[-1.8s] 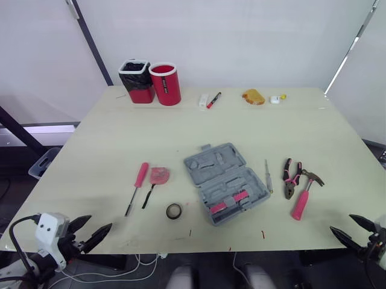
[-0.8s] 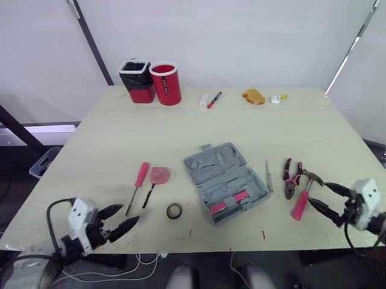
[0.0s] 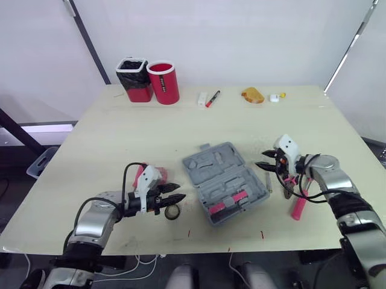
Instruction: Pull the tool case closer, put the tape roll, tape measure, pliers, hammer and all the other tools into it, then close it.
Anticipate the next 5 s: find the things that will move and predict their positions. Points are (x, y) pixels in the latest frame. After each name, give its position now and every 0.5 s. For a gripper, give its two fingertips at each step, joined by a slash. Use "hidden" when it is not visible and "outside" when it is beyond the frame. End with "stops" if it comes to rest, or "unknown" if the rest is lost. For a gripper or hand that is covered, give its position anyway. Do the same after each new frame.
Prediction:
grey tool case: (226, 184) (224, 184) (222, 184) (221, 184) (223, 187) (225, 190) (227, 199) (231, 217) (228, 223) (227, 223) (225, 222)
black tape roll: (173, 212) (171, 212) (170, 213) (170, 213) (170, 213) (171, 213) (171, 215) (172, 220) (171, 222) stops
left gripper: (180, 186)/(186, 195) (184, 188)/(189, 195) (189, 191)/(191, 195) (192, 193)/(193, 194) (194, 192)/(194, 194) (196, 191)/(196, 194) (198, 196)/(198, 199) (200, 209)/(199, 211) (197, 214)/(195, 217) stops
right gripper: (261, 153)/(255, 163) (256, 158)/(252, 165) (251, 162)/(248, 167) (247, 167)/(246, 169) (248, 171)/(247, 173) (249, 175)/(248, 177) (253, 188)/(252, 190) (259, 210)/(259, 212) (257, 216)/(257, 218) (255, 215)/(255, 217) (254, 214)/(254, 216)

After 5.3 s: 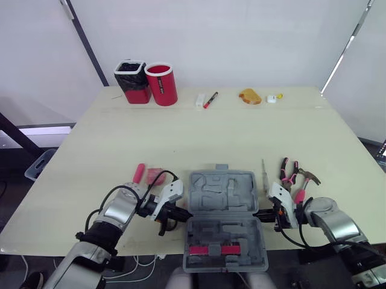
left gripper: (193, 215)/(191, 217) (193, 215)/(191, 217) (193, 215)/(191, 218) (193, 216)/(191, 218) (193, 216)/(191, 218) (193, 216)/(191, 219) (192, 216)/(191, 218) (185, 219)/(185, 221) (163, 205)/(164, 208) (108, 207)/(116, 212) (87, 222)/(106, 233)
right gripper: (253, 214)/(253, 216) (253, 214)/(253, 215) (254, 213)/(254, 215) (256, 214)/(256, 216) (257, 215)/(257, 217) (258, 216)/(258, 218) (257, 217)/(257, 218) (261, 221)/(261, 223) (289, 213)/(288, 215) (339, 211)/(332, 214) (363, 217)/(341, 226)

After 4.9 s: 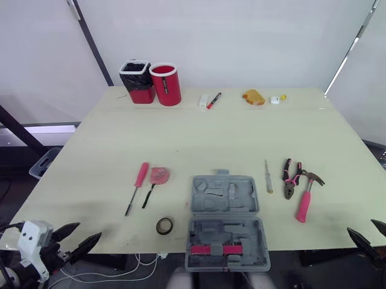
black tape roll: (163, 226) (163, 226) (163, 226) hidden hidden hidden hidden hidden hidden hidden (204, 180)
left gripper: (80, 223)/(102, 232) (113, 221)/(124, 235) (145, 218)/(145, 237) (164, 219)/(158, 238) (167, 220)/(160, 234) (168, 219)/(162, 232) (173, 213)/(167, 227) (185, 200)/(178, 212) (200, 181)/(194, 192) (204, 179)/(200, 190) (206, 177)/(205, 189)
right gripper: (371, 220)/(347, 228) (333, 204)/(317, 220) (296, 189)/(288, 213) (276, 185)/(273, 213) (270, 189)/(271, 223) (266, 193)/(271, 230) (266, 191)/(269, 228) (267, 188)/(270, 223) (270, 184)/(271, 217) (273, 183)/(273, 216) (275, 183)/(275, 215)

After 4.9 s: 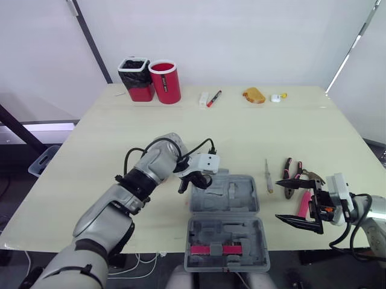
left gripper: (207, 177)/(205, 188) (204, 178)/(202, 190) (204, 180)/(201, 192) (204, 181)/(201, 196) (205, 174)/(204, 189) (206, 173)/(205, 178) (208, 175)/(207, 178) (208, 173)/(207, 181) (208, 174)/(207, 182) (208, 175)/(208, 182) (175, 180)/(177, 187)
right gripper: (275, 182)/(274, 215) (275, 183)/(275, 216) (276, 184)/(275, 217) (276, 185)/(275, 217) (275, 185)/(274, 216) (275, 184)/(271, 214) (272, 183)/(267, 213) (272, 182)/(266, 212) (272, 182)/(265, 211) (271, 181)/(265, 210) (296, 185)/(284, 208)

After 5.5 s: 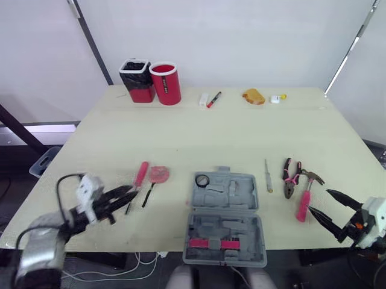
pink tape measure: (159, 175) (159, 175) (159, 175) (159, 175) (159, 175) (158, 180) (157, 185) (158, 208) (159, 219) stops
left gripper: (133, 186)/(138, 192) (125, 192)/(137, 200) (117, 197)/(136, 208) (130, 193)/(150, 201) (147, 186)/(168, 191) (153, 189)/(167, 192) (156, 195)/(161, 197) (157, 219)/(160, 221) (155, 230)/(159, 232) (139, 233)/(154, 258) (138, 211)/(145, 239)
right gripper: (326, 190)/(308, 206) (323, 191)/(307, 209) (320, 192)/(306, 213) (304, 184)/(293, 207) (285, 173)/(277, 199) (279, 175)/(272, 202) (275, 179)/(271, 209) (270, 185)/(268, 217) (264, 190)/(265, 225) (259, 190)/(259, 226) (258, 186)/(256, 220)

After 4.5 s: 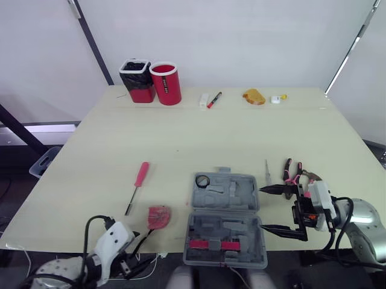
pink tape measure: (159, 218) (157, 219) (157, 219) (158, 219) (166, 214) (203, 188) (226, 185) (231, 188) (269, 198) (279, 217) (274, 222)
left gripper: (139, 233)/(154, 258) (138, 211)/(145, 239) (158, 206)/(159, 233) (164, 206)/(165, 232) (173, 202)/(173, 225) (212, 177)/(208, 202) (232, 173)/(227, 201) (232, 175)/(230, 207) (218, 186)/(215, 221) (208, 193)/(204, 231) (208, 196)/(203, 235)
right gripper: (259, 190)/(259, 226) (258, 186)/(256, 220) (254, 186)/(252, 220) (253, 185)/(251, 220) (251, 186)/(248, 218) (242, 184)/(236, 202) (226, 184)/(219, 191) (231, 187)/(228, 190) (271, 197)/(268, 199) (280, 216)/(277, 218) (277, 220)/(274, 222)

